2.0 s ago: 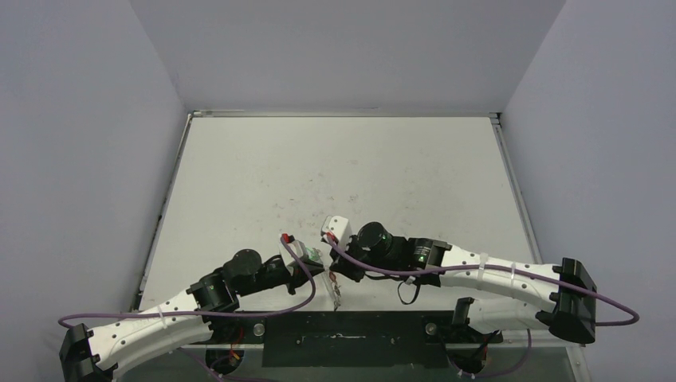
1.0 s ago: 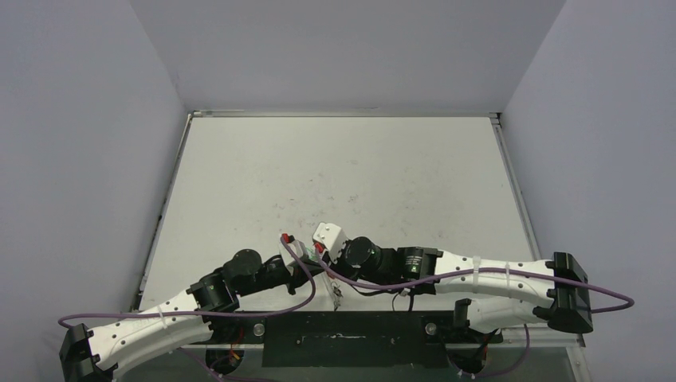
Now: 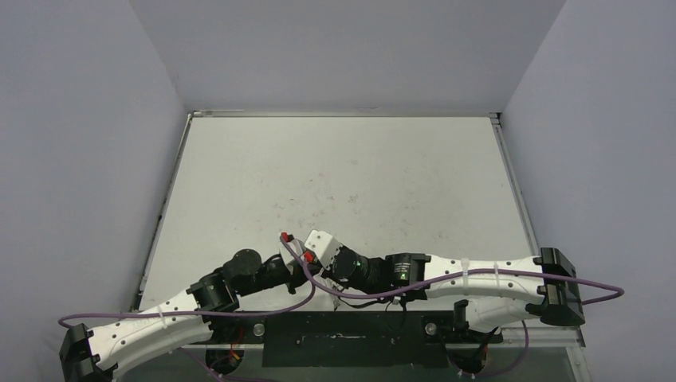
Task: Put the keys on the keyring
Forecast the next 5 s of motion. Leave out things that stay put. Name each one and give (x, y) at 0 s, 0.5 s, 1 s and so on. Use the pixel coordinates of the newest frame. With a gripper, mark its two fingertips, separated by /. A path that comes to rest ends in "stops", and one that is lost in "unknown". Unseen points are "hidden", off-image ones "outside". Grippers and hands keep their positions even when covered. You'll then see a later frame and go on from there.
key with black tag: (337, 292) (337, 292) (337, 292) (337, 292) (337, 292) (337, 292) (336, 292) (333, 294) (331, 299) (332, 304) (333, 307)
robot's left gripper: (325, 267)/(325, 267) (325, 267)/(325, 267) (325, 267)/(325, 267) (325, 267)/(325, 267) (325, 267)/(325, 267) (325, 267)/(325, 267) (325, 267)/(325, 267) (325, 267)/(325, 267) (323, 269)/(323, 269) (325, 278)/(325, 278) (328, 282)/(328, 282)
robot's right gripper: (328, 263)/(328, 263) (329, 264)/(329, 264) (336, 265)/(336, 265) (339, 265)/(339, 265) (330, 265)/(330, 265) (329, 265)/(329, 265) (330, 262)/(330, 262) (331, 263)/(331, 262) (338, 268)/(354, 247) (338, 280)/(351, 249) (332, 287)/(335, 269)

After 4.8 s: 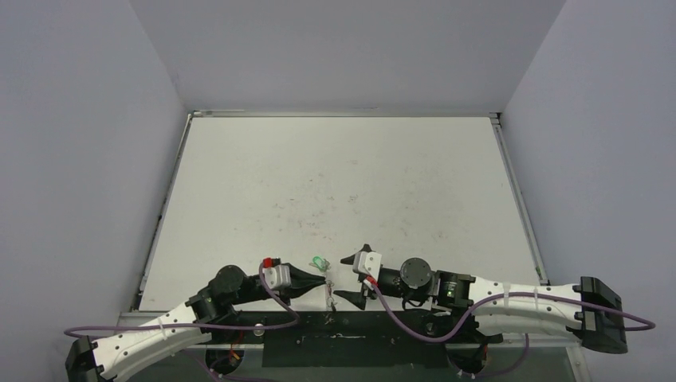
large metal keyring plate: (328, 287) (328, 287) (329, 287) (342, 284) (339, 284) (335, 284) stops
key with red tag: (330, 289) (331, 290) (333, 290) (345, 282) (339, 283) (338, 284) (338, 284) (338, 284) (338, 285) (337, 283) hidden
key with black tag: (333, 307) (333, 307) (334, 307) (349, 300) (347, 299) (341, 301) (338, 302) (340, 302) (341, 301) (338, 301) (341, 296)
robot's right gripper: (333, 289)/(339, 264) (331, 282)/(332, 277) (329, 281)/(329, 281) (339, 276)/(339, 276) (335, 275)/(335, 275) (331, 275)/(331, 275) (331, 275)/(331, 275) (331, 275)/(331, 275) (330, 275)/(330, 275) (331, 274)/(331, 274) (328, 283)/(332, 265)

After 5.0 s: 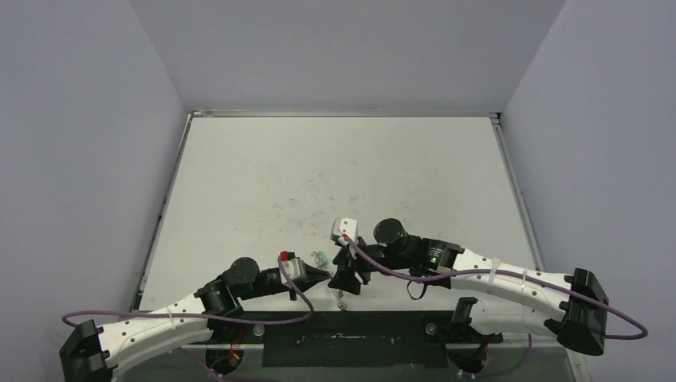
robot's right gripper: (328, 282)/(332, 264) (339, 284)/(341, 267) (331, 282)/(331, 274) (330, 280)/(330, 279) (334, 272)/(334, 272) (335, 276)/(335, 276) (336, 274)/(336, 274) (334, 274)/(334, 274) (333, 273)/(333, 273) (333, 277)/(338, 261) (339, 281)/(340, 264)

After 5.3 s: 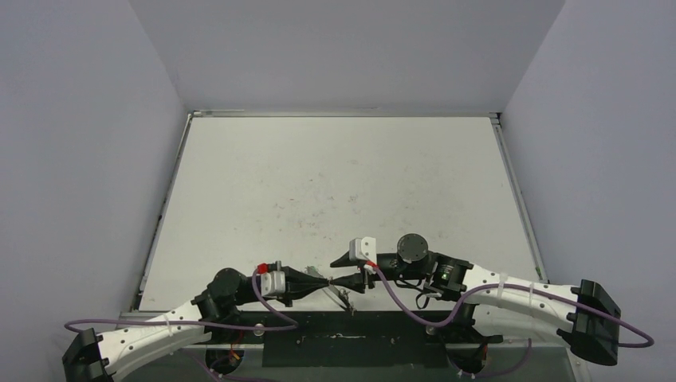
key with green tag: (312, 270) (310, 272) (311, 273) (315, 270) (322, 268) (331, 263) stops
key with black tag: (344, 299) (346, 298) (346, 302) (346, 302) (348, 303) (351, 310) (349, 321) (350, 321) (346, 322) (344, 322) (351, 313)
robot's right gripper: (329, 280)/(330, 268) (332, 280)/(332, 268) (331, 286)/(329, 275) (329, 283)/(328, 282) (333, 280)/(333, 280) (335, 283)/(335, 283) (335, 282)/(335, 282) (335, 282)/(335, 282) (331, 281)/(331, 281) stops

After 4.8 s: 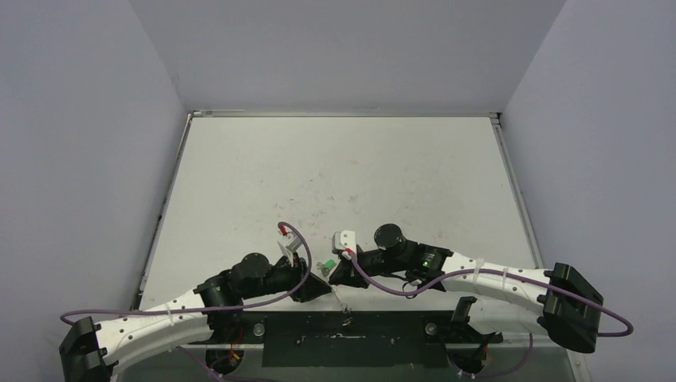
large metal keyring plate: (334, 291) (335, 289) (333, 291) (334, 295) (341, 305) (344, 310) (344, 310) (344, 310) (340, 288) (335, 265) (335, 265)
key with green tag: (327, 265) (327, 265) hidden hidden hidden (358, 282) (358, 282) (358, 282) hidden hidden hidden
key with red tag: hidden hidden hidden hidden hidden (349, 269) (374, 247) (391, 241) (393, 241) (393, 241) hidden
key with black tag: (346, 320) (352, 306) (333, 314) (318, 320) (310, 331) (306, 337) (306, 337) (306, 337) (317, 322) (330, 306) (330, 306)
robot's left gripper: (328, 285)/(332, 288) (329, 285)/(329, 285) (327, 283)/(330, 287) (330, 280)/(335, 284) (329, 280)/(329, 280) (324, 278)/(329, 283) (332, 278)/(342, 287) (350, 295)/(363, 310) (363, 278)/(380, 288) (333, 247)/(351, 252) (318, 258)/(332, 264)
robot's right gripper: (329, 281)/(329, 281) (328, 279)/(328, 279) (329, 276)/(329, 276) (329, 276)/(329, 276) (333, 271)/(333, 271) (348, 260)/(348, 260) (381, 239)/(399, 234) (388, 246)/(413, 248) (390, 255)/(415, 260) (382, 260)/(404, 264) (359, 272)/(373, 271)

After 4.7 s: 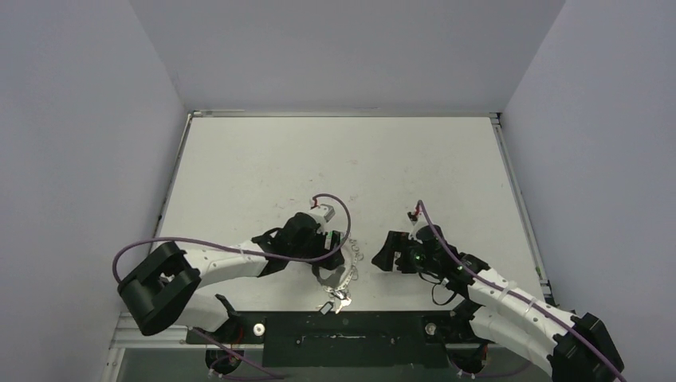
robot's left gripper: (327, 253)/(344, 260) (314, 262)/(328, 268) (314, 262)/(327, 267) (314, 263)/(327, 267) (314, 265)/(327, 269) (313, 268)/(326, 272) (313, 269)/(326, 273) (320, 267)/(333, 270) (321, 267)/(334, 271) (344, 264)/(358, 263) (340, 272)/(354, 268)
robot's right gripper: (373, 261)/(393, 262) (352, 274)/(365, 272) (348, 272)/(355, 271) (348, 274)/(350, 274) (347, 276)/(351, 276) (346, 277)/(346, 277) (354, 267)/(369, 263) (359, 268)/(366, 266) (353, 260)/(359, 257) (366, 253)/(379, 251) (379, 254)/(393, 252)

